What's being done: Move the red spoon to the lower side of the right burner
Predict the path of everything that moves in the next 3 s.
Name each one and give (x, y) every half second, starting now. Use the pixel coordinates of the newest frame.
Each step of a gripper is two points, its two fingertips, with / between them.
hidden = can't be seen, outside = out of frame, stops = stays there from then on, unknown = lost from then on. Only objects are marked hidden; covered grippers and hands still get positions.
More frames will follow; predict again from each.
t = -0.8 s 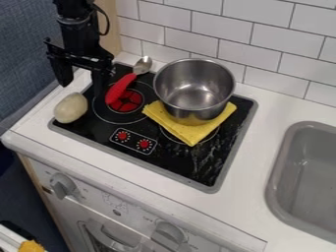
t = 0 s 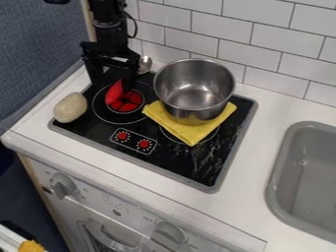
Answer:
red-handled spoon: (128, 81) (125, 75) (121, 70) (131, 80) (178, 144) (189, 149) (199, 154)
black robot gripper: (97, 86)/(128, 93) (100, 85)/(124, 90) (104, 84)/(120, 88) (108, 97)/(128, 103) (149, 160)/(171, 175) (159, 164)/(184, 179) (170, 169)/(196, 183)

